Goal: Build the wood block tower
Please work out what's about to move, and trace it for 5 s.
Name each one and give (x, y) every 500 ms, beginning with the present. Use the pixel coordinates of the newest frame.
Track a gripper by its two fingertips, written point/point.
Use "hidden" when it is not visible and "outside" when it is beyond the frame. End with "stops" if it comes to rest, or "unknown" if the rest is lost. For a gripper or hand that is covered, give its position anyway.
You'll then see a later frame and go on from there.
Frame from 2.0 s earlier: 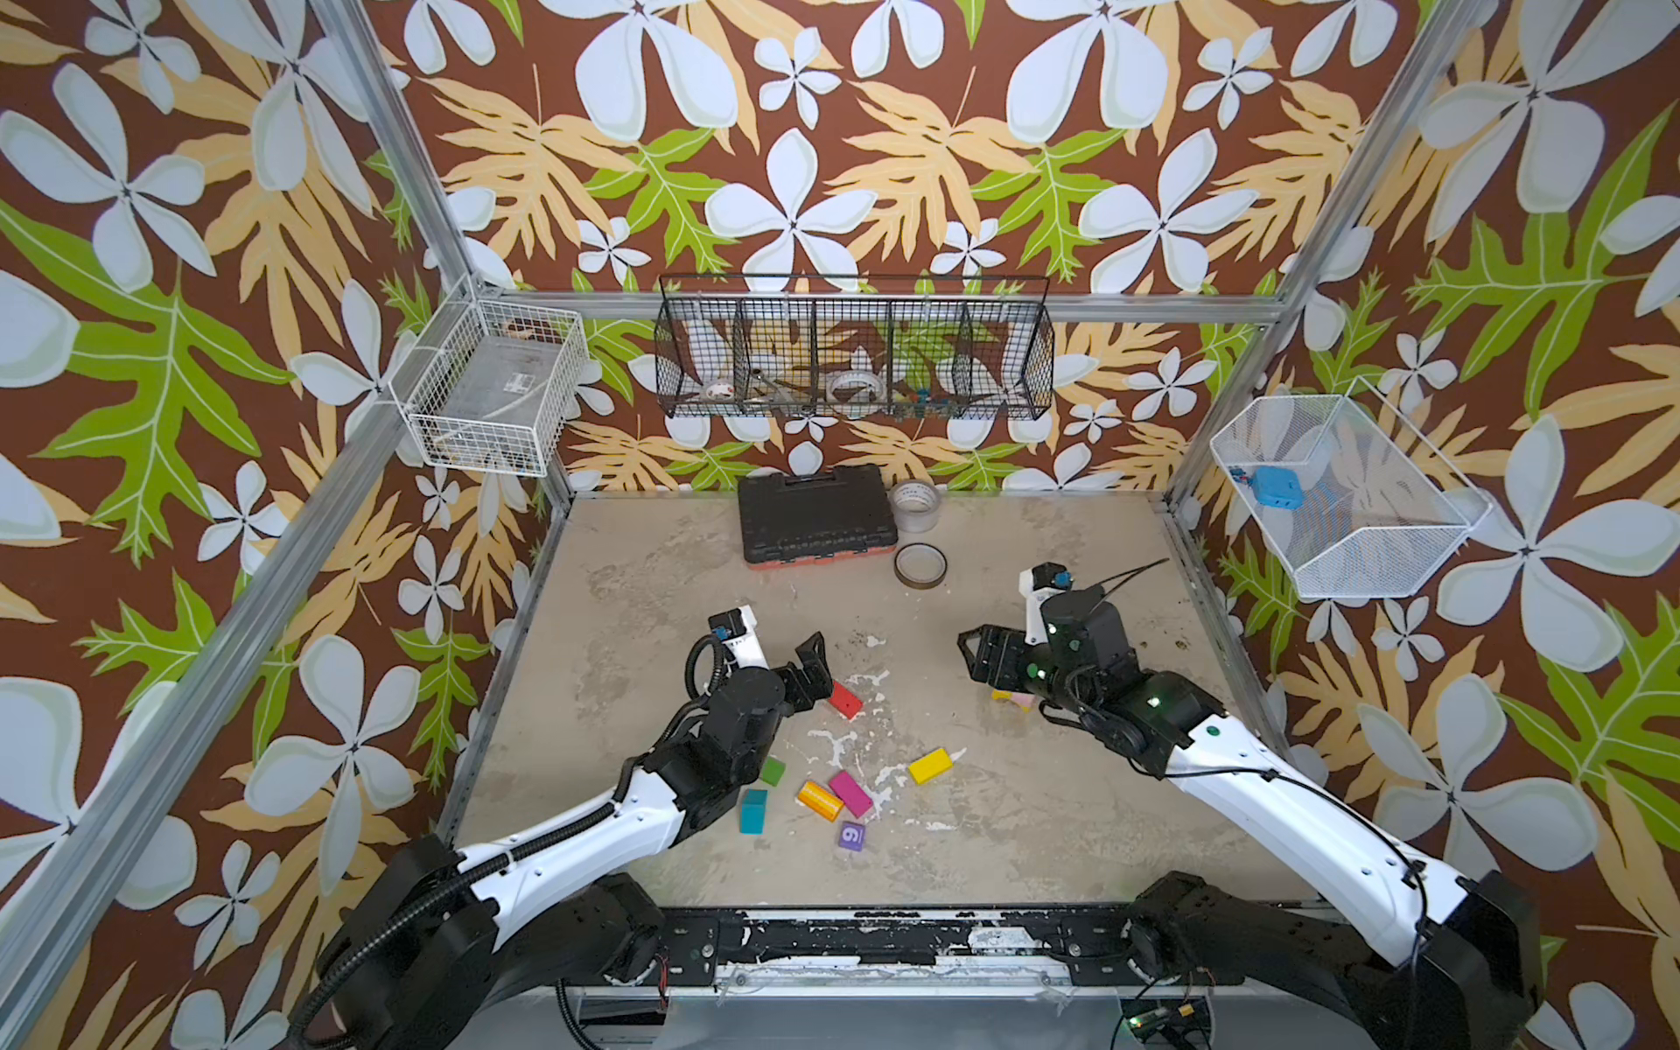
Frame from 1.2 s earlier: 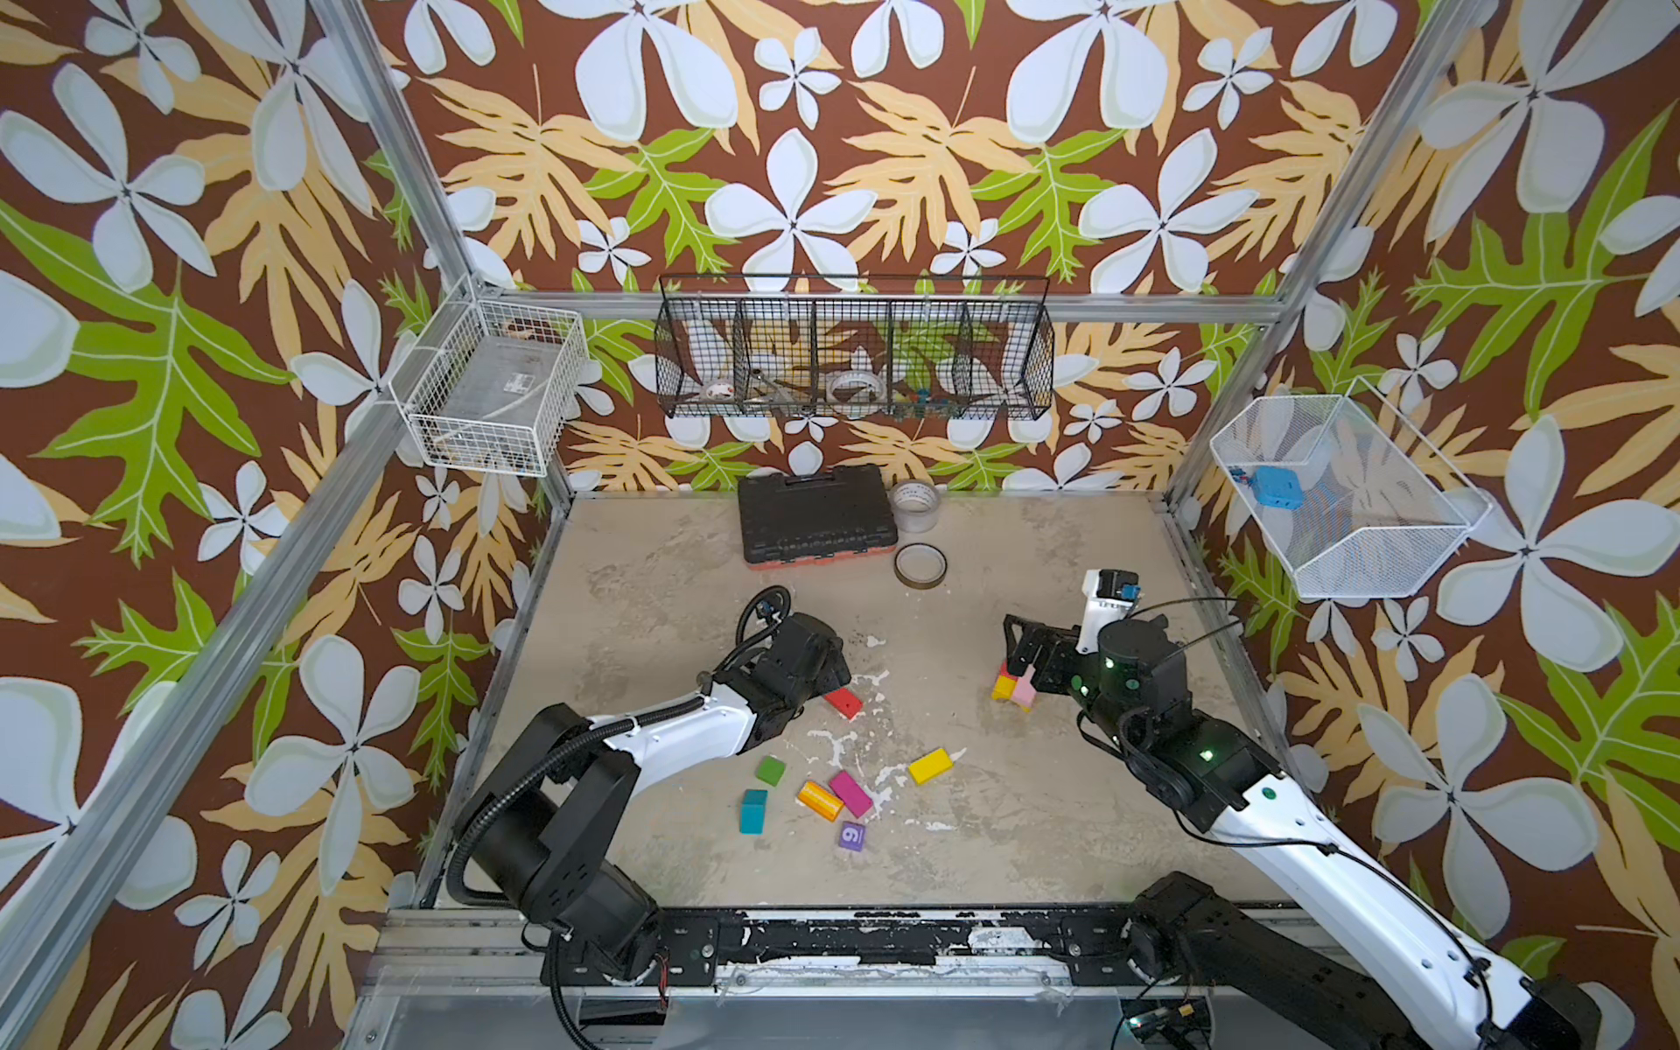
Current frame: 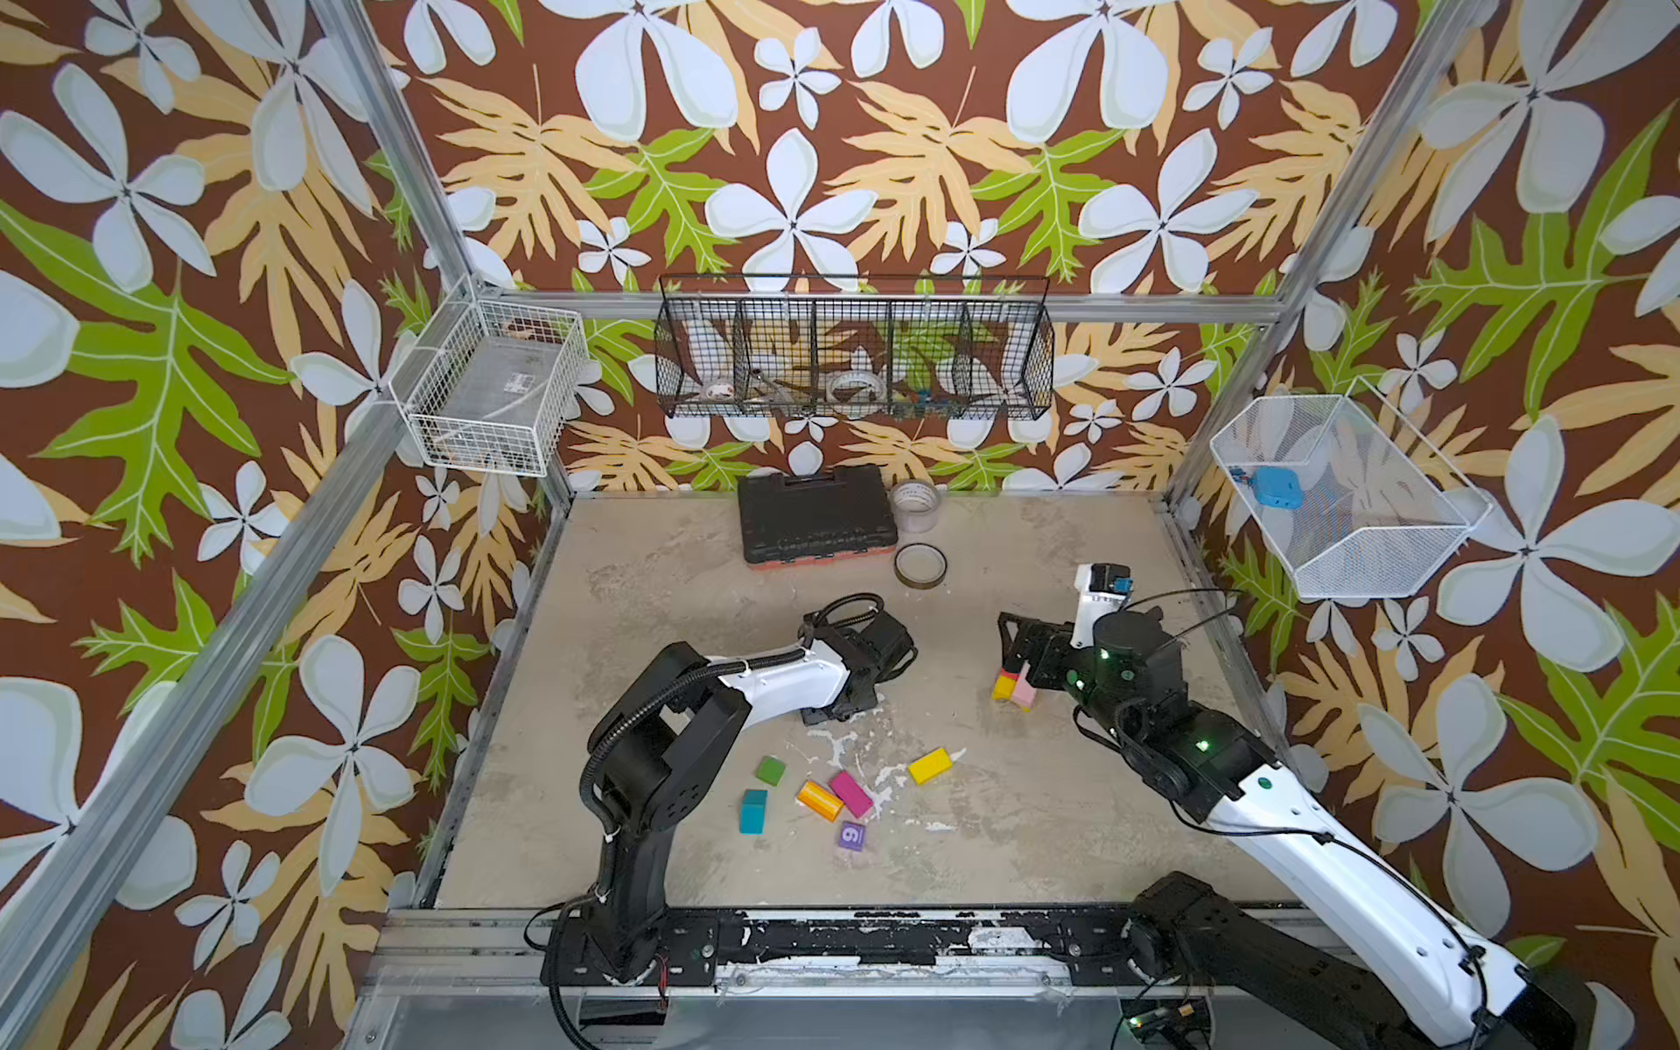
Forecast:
robot's left gripper: (813, 706)/(851, 695) (823, 706)/(844, 700) (831, 698)/(850, 694) (837, 660)/(858, 657) (870, 638)/(889, 638) (928, 627)/(947, 629) (994, 633)/(1013, 641) (999, 648)/(1018, 657) (1003, 660)/(1022, 669) stops
robot's right gripper: (1000, 617)/(1060, 626) (1003, 616)/(1062, 625) (1008, 615)/(1068, 625) (1016, 614)/(1076, 625) (1015, 626)/(1075, 638) (1012, 668)/(1073, 675) (1033, 671)/(1089, 685) (1063, 681)/(1105, 702) (1057, 686)/(1096, 705) stops

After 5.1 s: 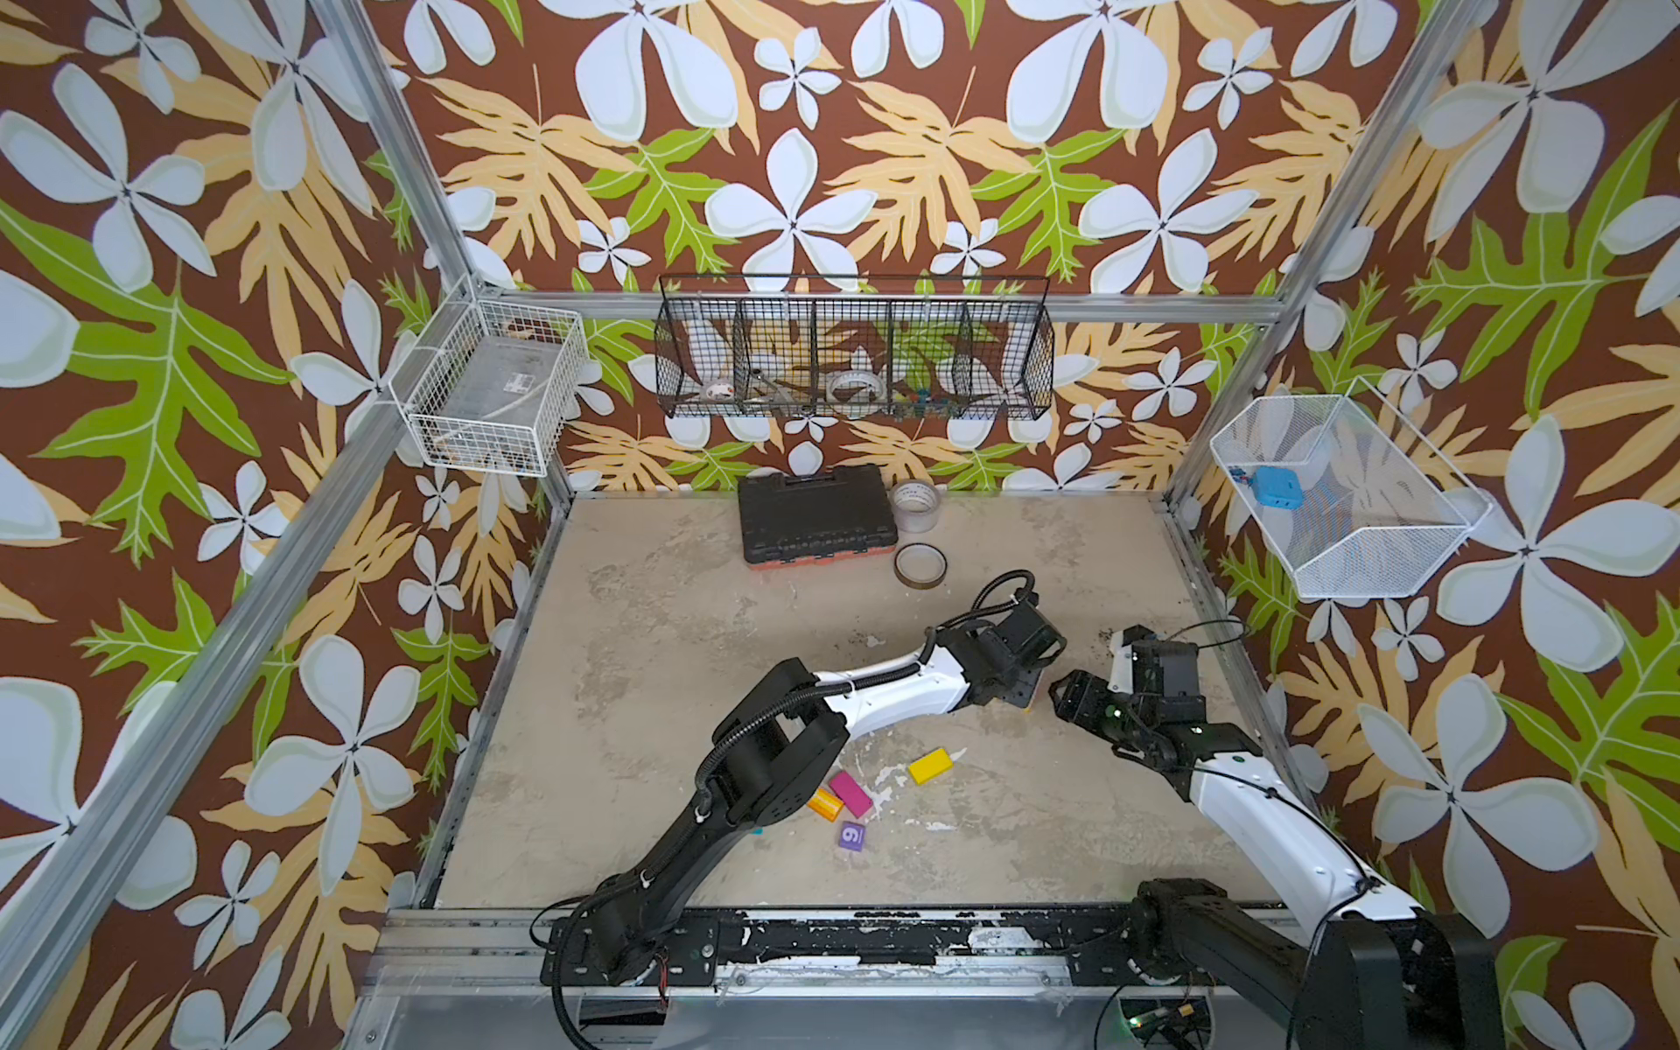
robot's left gripper: (1005, 666)/(1025, 675) (1003, 666)/(1029, 677) (996, 639)/(1026, 650) (965, 643)/(993, 652) (971, 645)/(998, 653) (978, 646)/(1005, 654) (982, 647)/(1009, 655) (954, 655)/(982, 663) (962, 673)/(990, 682) stops

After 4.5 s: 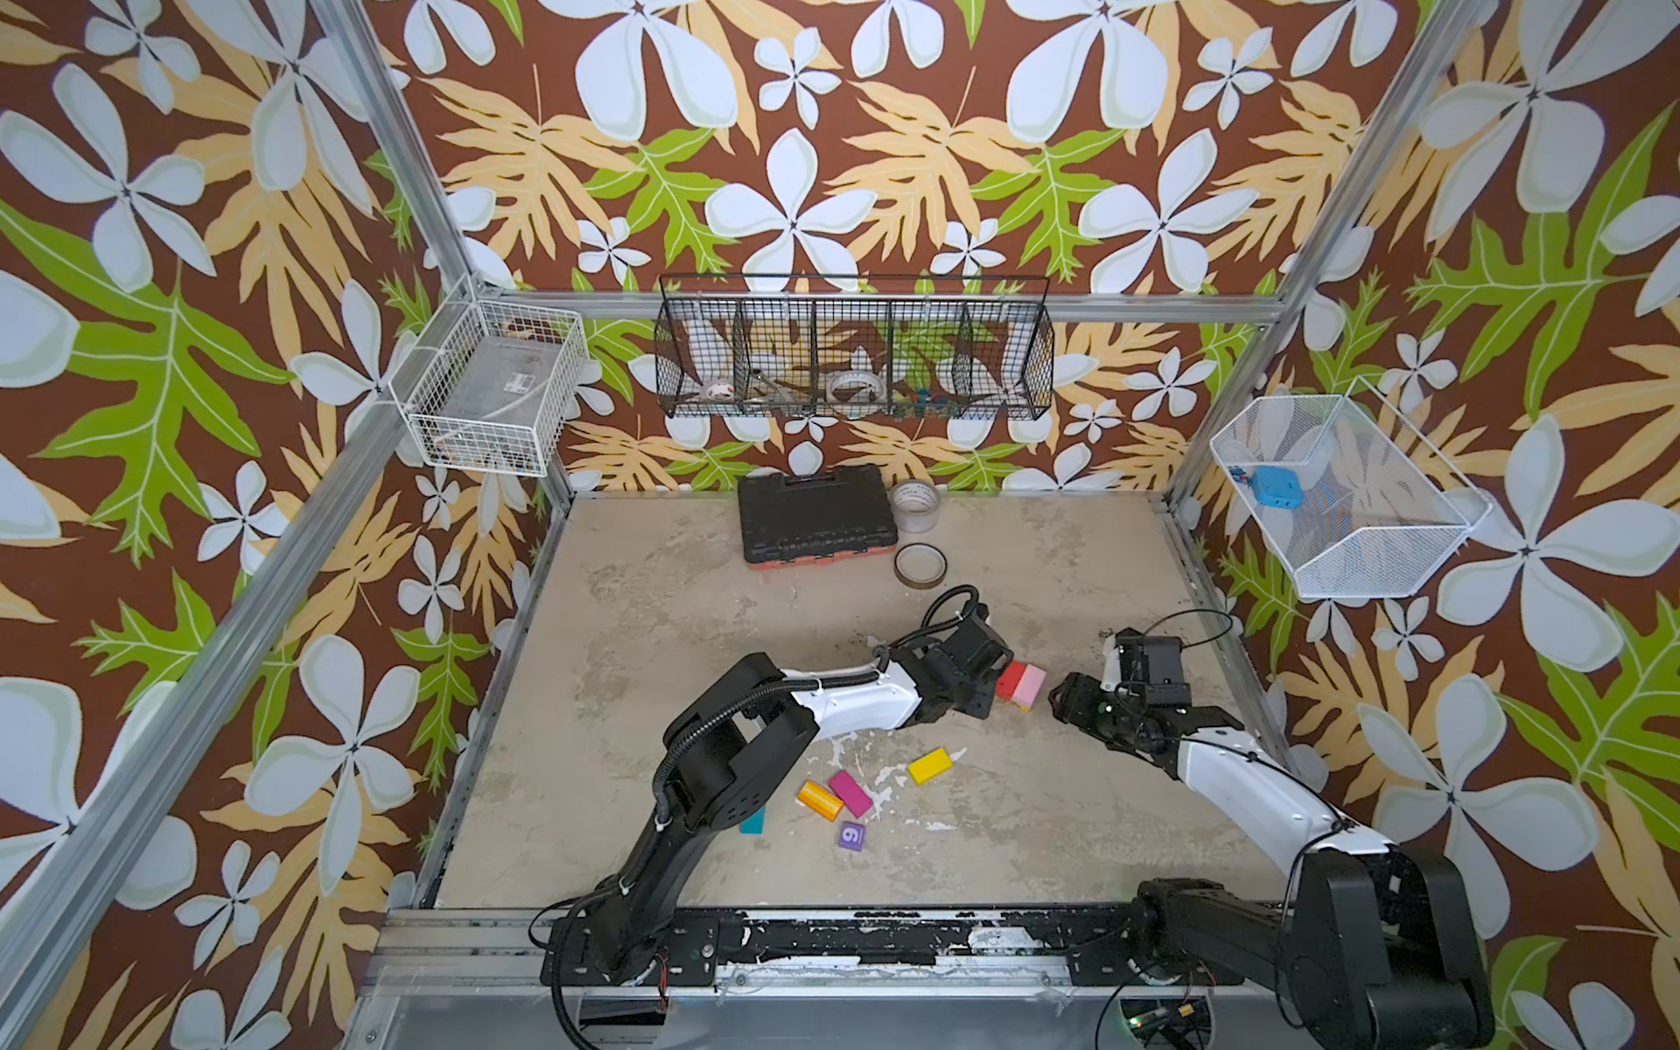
robot's left gripper: (964, 678)/(991, 687) (969, 678)/(997, 687) (948, 673)/(977, 682) (917, 678)/(955, 690) (958, 686)/(993, 699) (968, 692)/(1003, 704) (972, 691)/(1007, 704) (974, 689)/(1009, 702) (976, 687)/(1011, 699) (915, 672)/(955, 685) (670, 654)/(721, 632)
robot's right gripper: (1050, 696)/(1085, 713) (1050, 696)/(1085, 713) (1051, 689)/(1087, 707) (1033, 683)/(1071, 695) (1027, 696)/(1066, 708) (1026, 701)/(1063, 713) (1025, 702)/(1063, 714) (1025, 702)/(1063, 714) (1026, 698)/(1063, 710) (1021, 680)/(1070, 692) (1002, 655)/(1066, 664)

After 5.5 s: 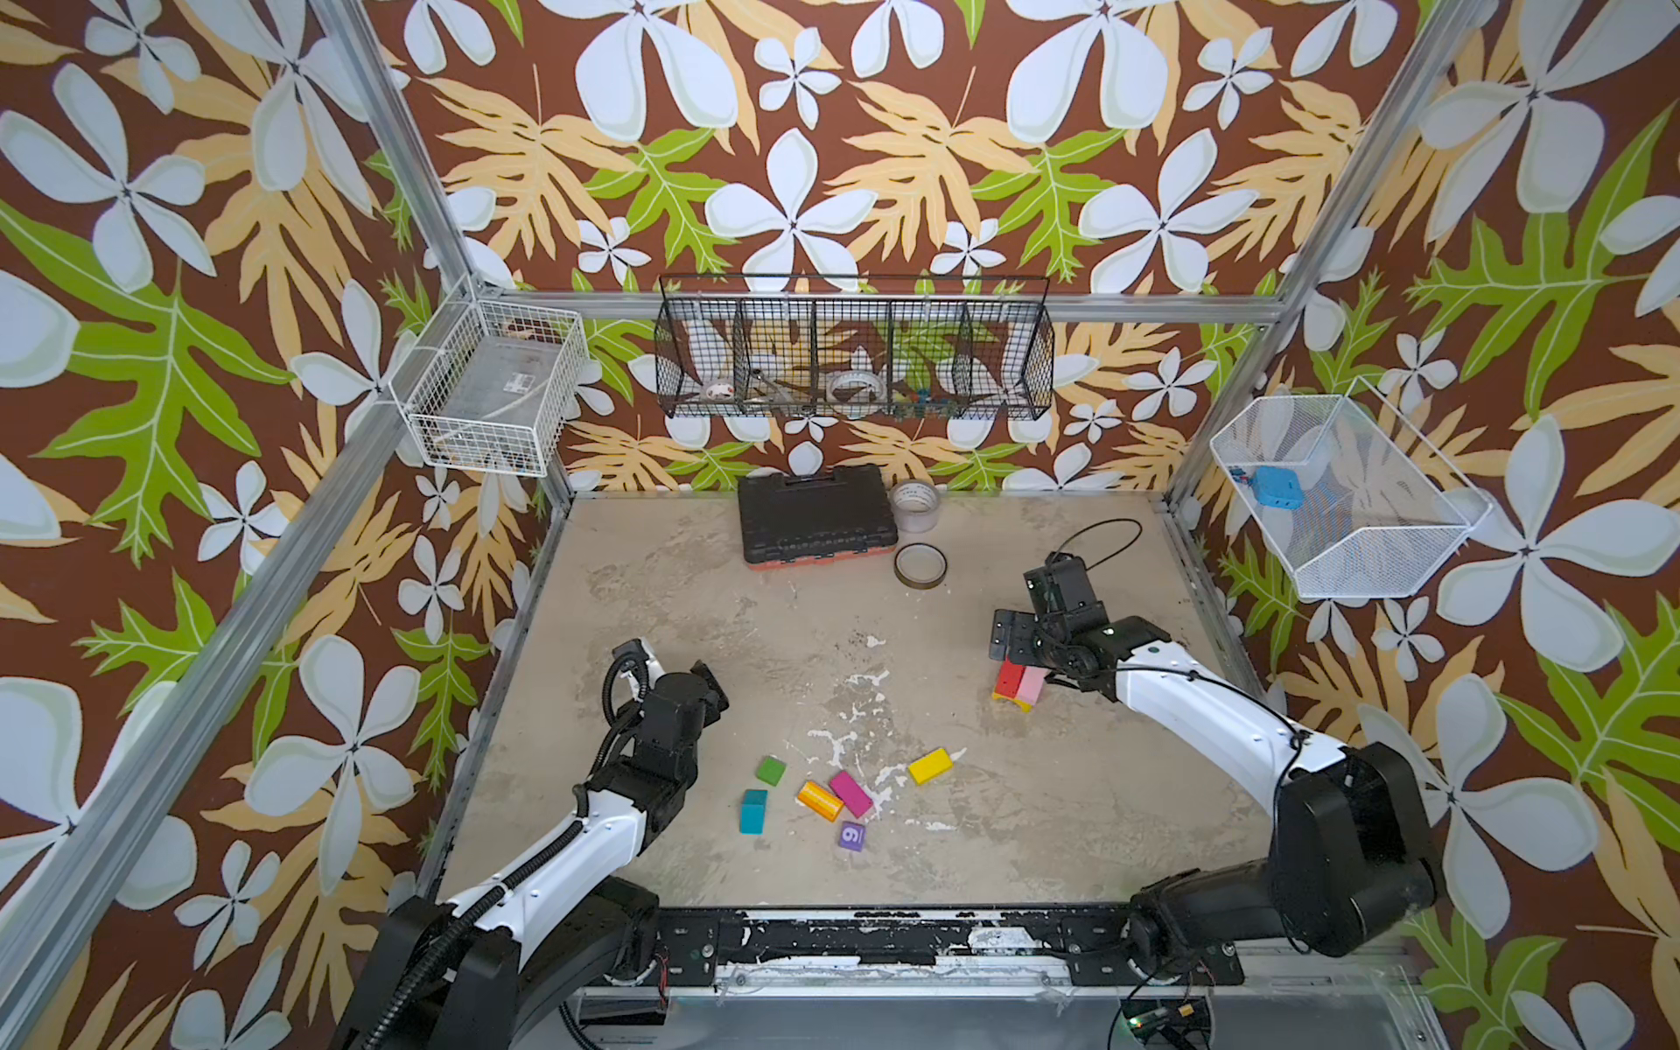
robot's right gripper: (998, 632)/(1064, 641) (995, 645)/(1059, 653) (992, 667)/(1053, 674) (992, 672)/(1042, 679) (992, 673)/(1042, 681) (992, 677)/(1039, 684) (990, 677)/(1040, 686) (990, 682)/(1040, 692) (973, 647)/(1035, 652) (957, 583)/(1021, 569) (975, 633)/(1036, 612)

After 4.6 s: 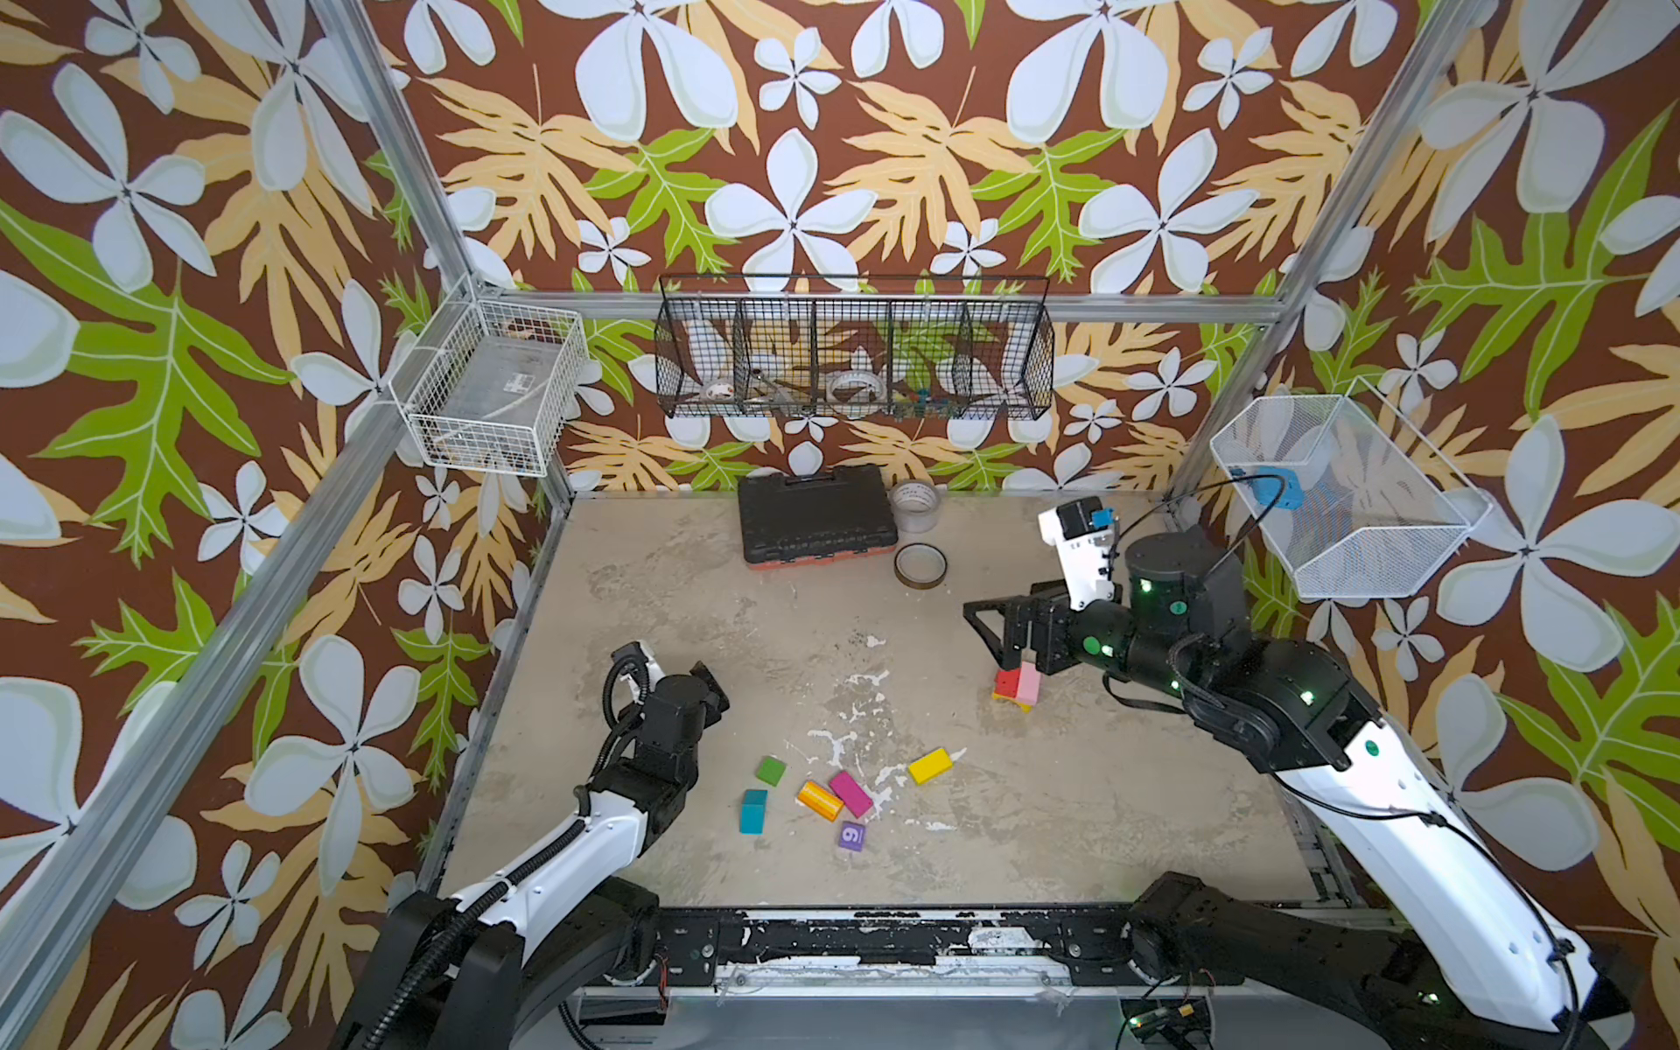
robot's left gripper: (651, 693)/(701, 666) (649, 693)/(699, 665) (650, 692)/(700, 664) (649, 691)/(700, 663) (650, 692)/(700, 664) (651, 692)/(701, 664) (651, 692)/(701, 664) (651, 692)/(701, 664) (651, 693)/(702, 666) (688, 686)/(747, 672) (708, 683)/(756, 676)
robot's right gripper: (964, 608)/(1027, 589) (977, 645)/(1036, 625) (914, 738)/(970, 729) (896, 762)/(953, 744) (888, 751)/(944, 732) (889, 767)/(945, 744) (906, 781)/(958, 759) (912, 776)/(947, 762) (923, 738)/(956, 730) (1004, 667)/(1038, 674) (1021, 653)/(1055, 665)

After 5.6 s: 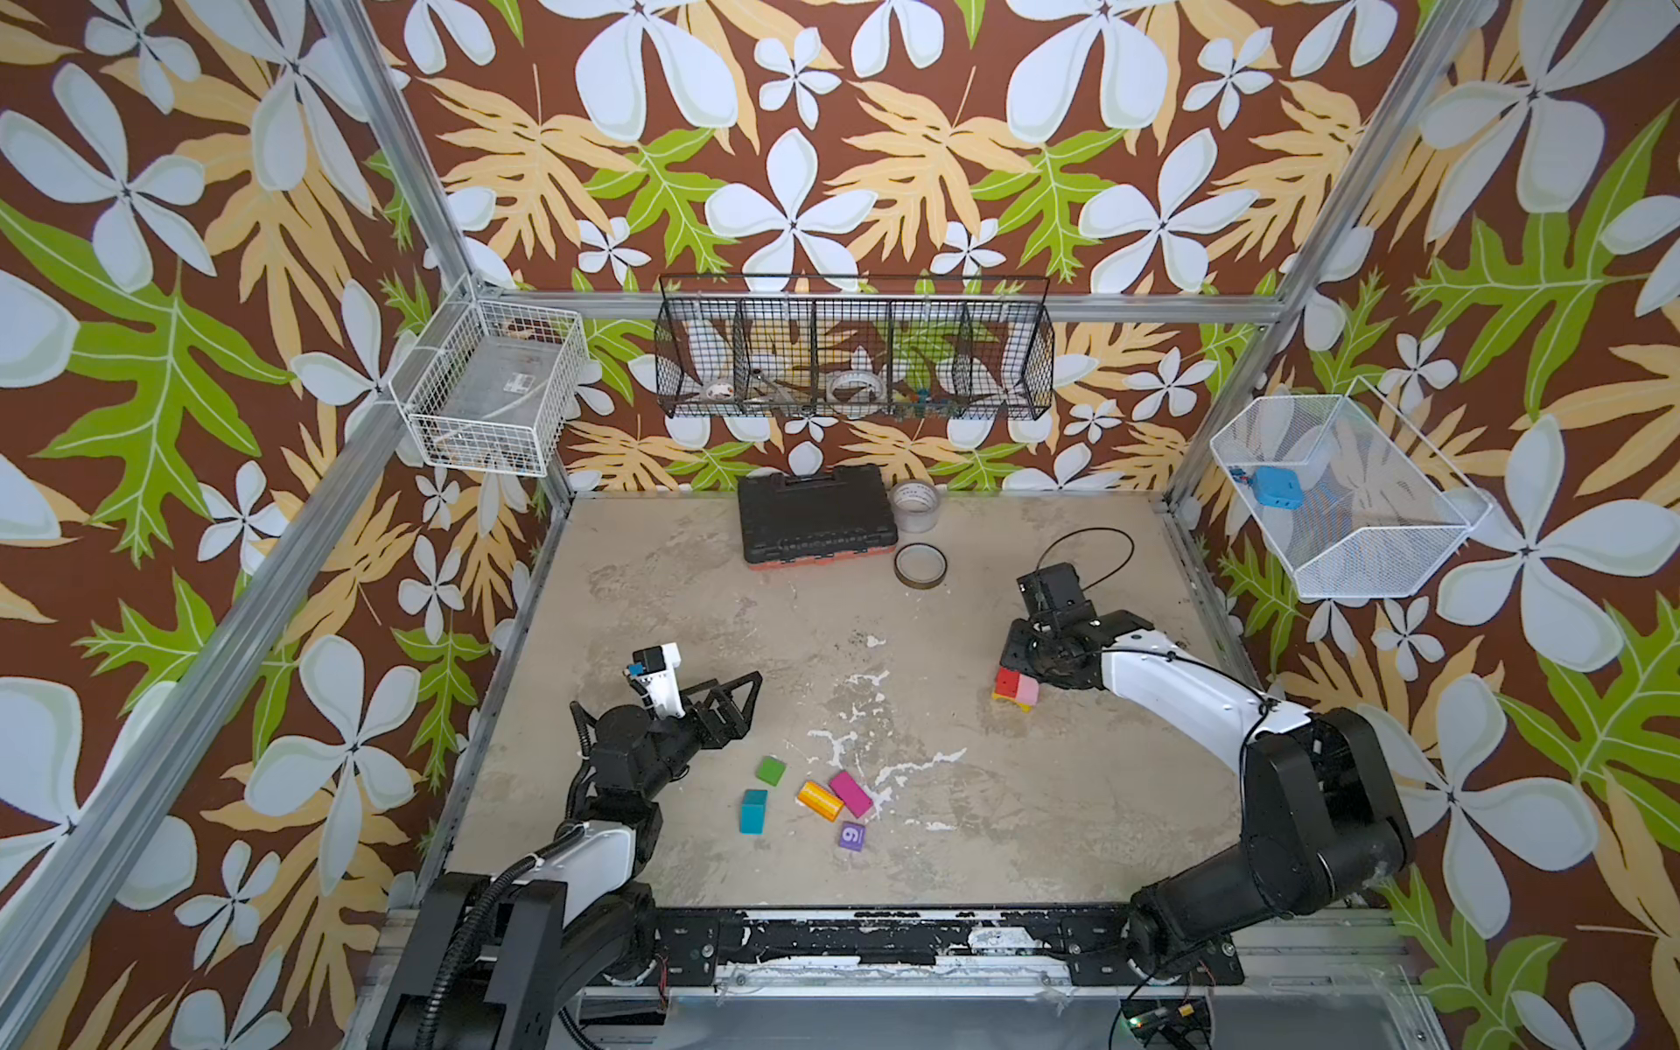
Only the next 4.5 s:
robot's right gripper: (1009, 650)/(1041, 662) (1009, 657)/(1041, 668) (1006, 656)/(1041, 668) (1003, 654)/(1045, 669) (999, 657)/(1045, 673) (993, 657)/(1043, 674) (997, 660)/(1040, 675) (997, 663)/(1037, 677) (994, 658)/(1042, 676) (970, 633)/(1038, 646)

